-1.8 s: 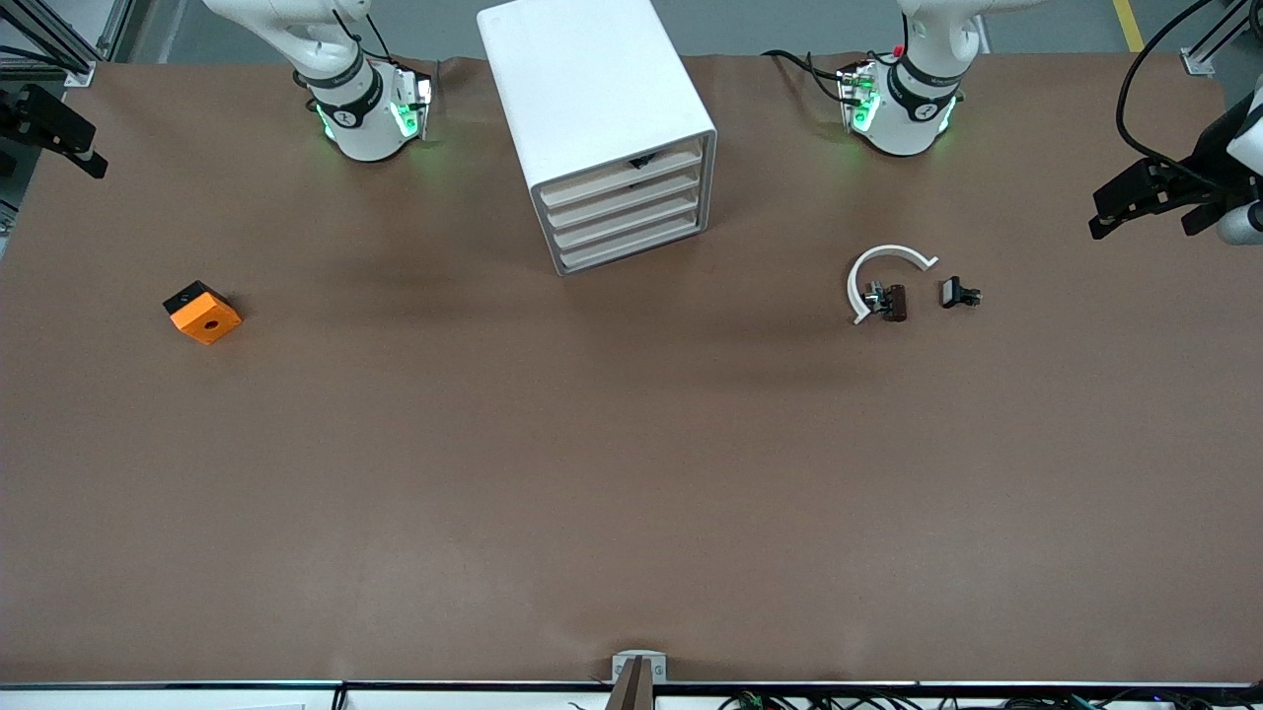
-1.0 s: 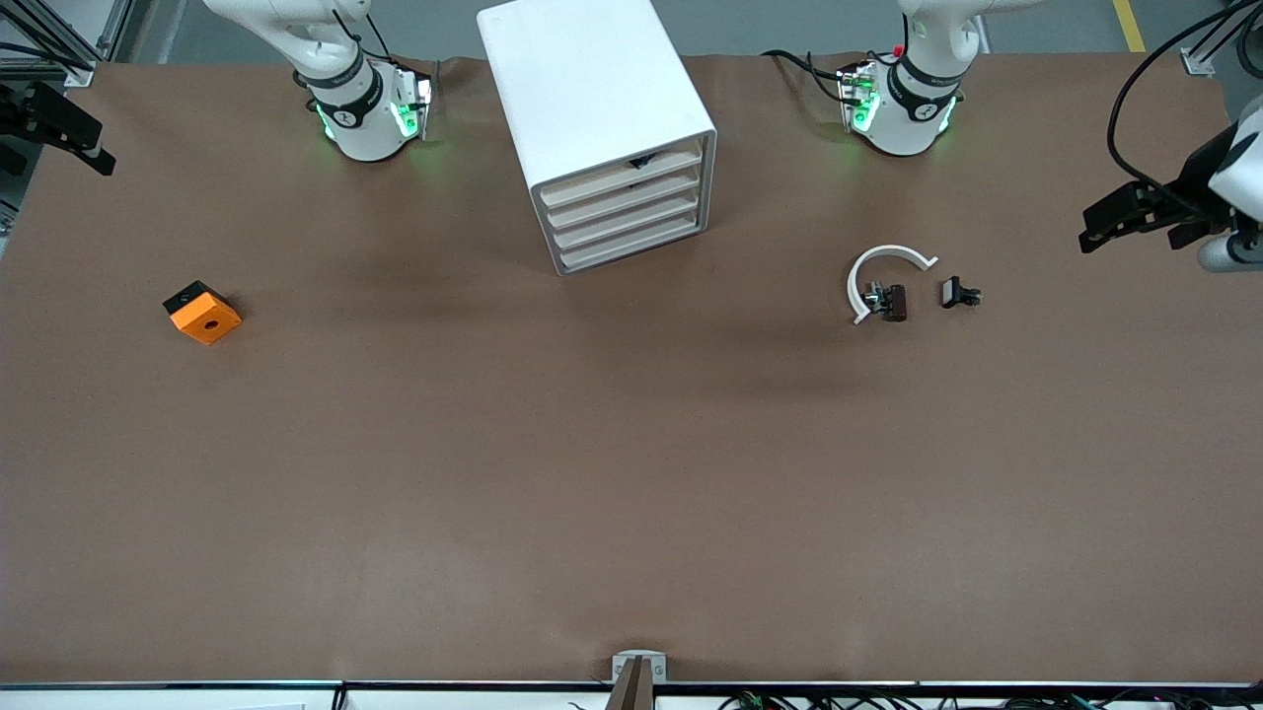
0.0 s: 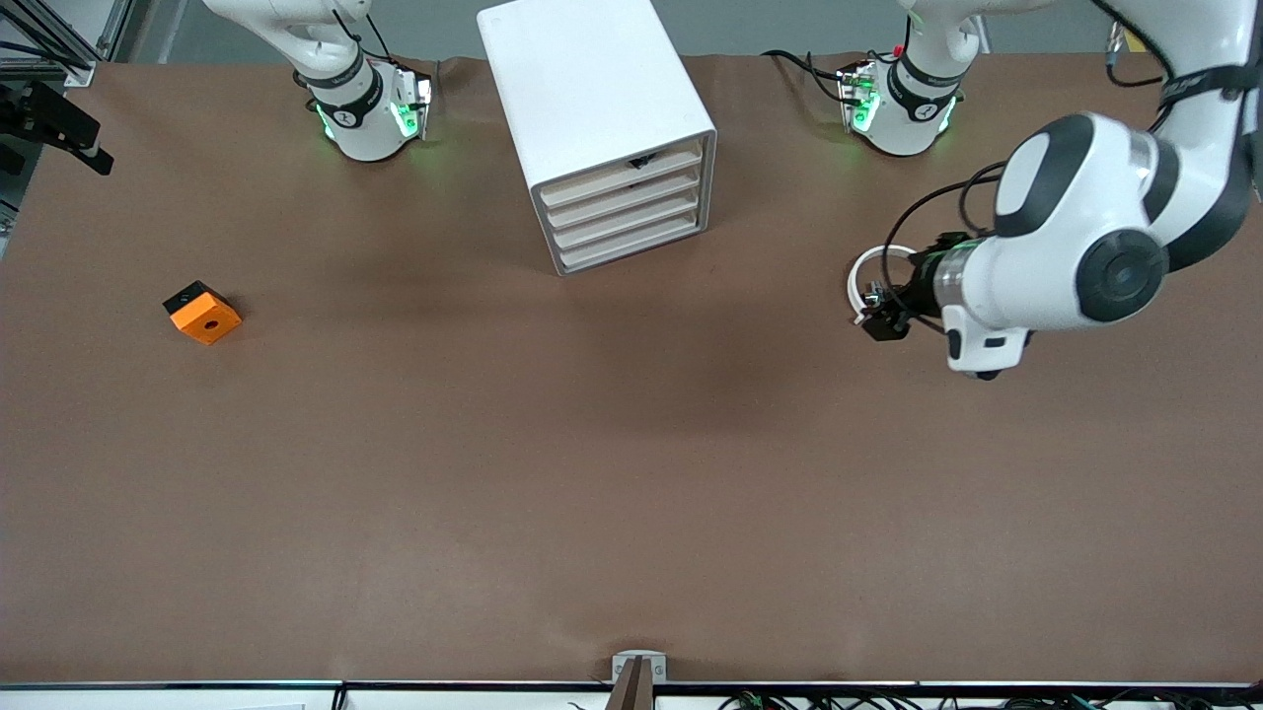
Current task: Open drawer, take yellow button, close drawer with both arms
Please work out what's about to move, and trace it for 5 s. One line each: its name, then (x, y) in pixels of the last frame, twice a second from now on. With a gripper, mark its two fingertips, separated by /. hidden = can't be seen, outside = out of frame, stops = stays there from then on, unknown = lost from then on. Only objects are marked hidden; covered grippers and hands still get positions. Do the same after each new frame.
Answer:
white cabinet drawer: (602, 110) (602, 110) (602, 110) (602, 110) (602, 110) (602, 110) (605, 119) (625, 173) (636, 201) stops
yellow-capped push button: (645, 156) (645, 156) (645, 156) (645, 156) (645, 156) (645, 156) (650, 159) (675, 196) (684, 226) stops
robot's left gripper: (867, 313)/(909, 263) (790, 315)/(800, 256) (713, 290)/(717, 239) (680, 242)/(677, 202) (677, 203)/(672, 173) (668, 182)/(665, 160) (666, 172)/(665, 166) (694, 226)/(693, 219) (719, 269)/(716, 247) (743, 310)/(736, 259) (839, 366)/(832, 307)
robot's right gripper: (21, 164)/(107, 164) (16, 164)/(102, 165) (13, 167)/(99, 169) (8, 184)/(92, 187) (26, 218)/(107, 220) (55, 253)/(131, 256) (60, 275)/(132, 280) (81, 272)/(151, 286) (185, 261)/(247, 291) (373, 217)/(427, 259) (537, 185)/(588, 223)

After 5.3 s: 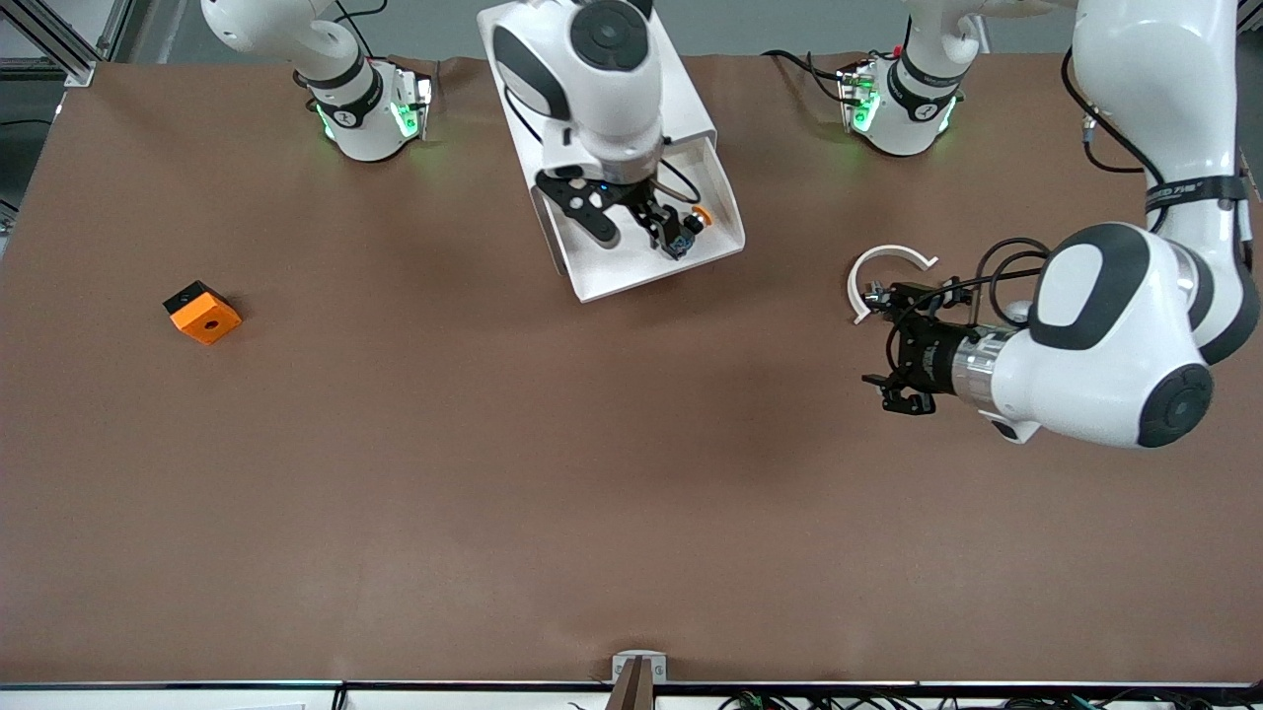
white cabinet drawer: (637, 205) (637, 205) (637, 205) (637, 205) (637, 205) (637, 205) (637, 205) (637, 205) (630, 188) (620, 162) (607, 127)
yellow-capped push button: (685, 233) (685, 233) (685, 233) hidden hidden hidden hidden (592, 235) (479, 291) (311, 374) (230, 399)
robot's left gripper: (868, 374)/(872, 307) (917, 382)/(943, 318) (928, 370)/(975, 322) (918, 343)/(969, 300) (862, 319)/(916, 290) (803, 311)/(858, 289) (786, 317)/(839, 295) (746, 309)/(798, 287) (689, 293)/(739, 270) (649, 256)/(699, 234) (625, 218)/(673, 195)
robot's right gripper: (611, 206)/(656, 244) (635, 225)/(679, 263) (652, 231)/(695, 267) (662, 232)/(708, 266) (663, 233)/(708, 264) (677, 242)/(698, 255) (670, 241)/(691, 255) (617, 238)/(639, 254) (434, 300)/(462, 313) (297, 386)/(324, 394) (207, 412)/(233, 416)

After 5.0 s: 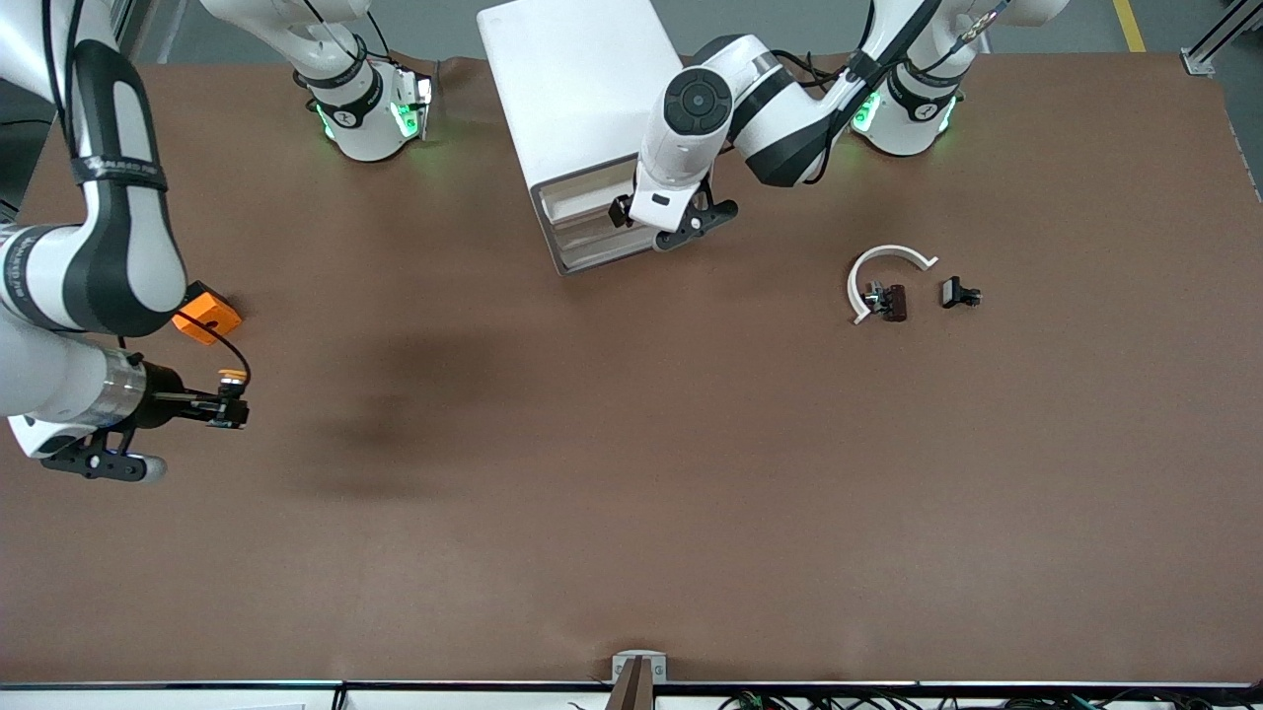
robot's left gripper: (627, 220)/(674, 197) (618, 209)/(663, 184) (645, 249)/(691, 221) (753, 324)/(798, 283) (878, 338)/(932, 293) (961, 339)/(1021, 295) (1047, 325)/(1120, 292) (1096, 262)/(1178, 244) (1102, 213)/(1188, 203) (1088, 210)/(1173, 203) (1082, 207)/(1167, 201)
robot's right gripper: (212, 413)/(237, 417) (199, 423)/(223, 426) (198, 433)/(222, 436) (198, 433)/(221, 436) (206, 434)/(228, 437) (215, 431)/(237, 433) (208, 429)/(243, 433) (172, 412)/(224, 416) (98, 324)/(159, 329) (70, 275)/(142, 283) (22, 273)/(101, 280)

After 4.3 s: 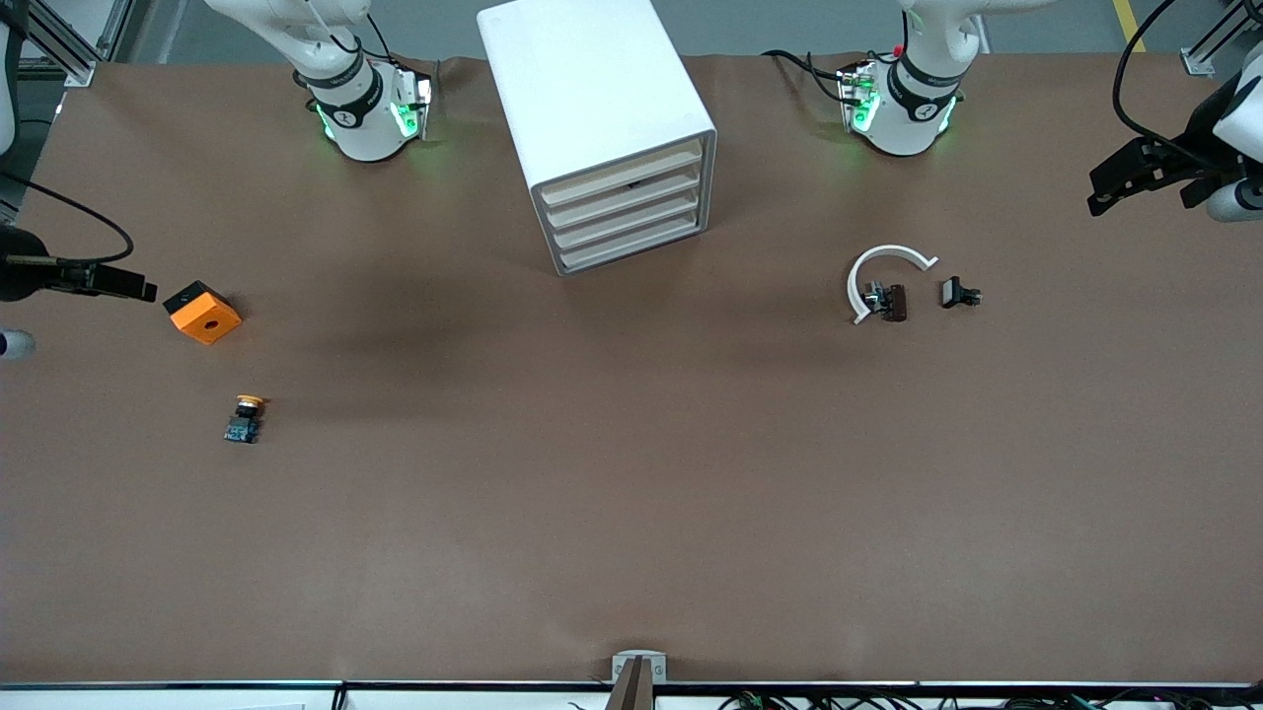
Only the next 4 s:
robot's left gripper: (1094, 210)/(1179, 202) (1084, 209)/(1169, 203) (1072, 203)/(1157, 198) (1062, 198)/(1145, 193) (1059, 199)/(1141, 194) (1057, 201)/(1140, 197) (1058, 205)/(1141, 200) (1070, 207)/(1156, 203) (1069, 214)/(1154, 212)
robot's right gripper: (78, 284)/(148, 291) (61, 276)/(134, 282) outside/(65, 256) outside/(52, 231) outside/(71, 203) outside/(87, 176) outside/(77, 154) (5, 155)/(91, 155) (1, 155)/(87, 155)

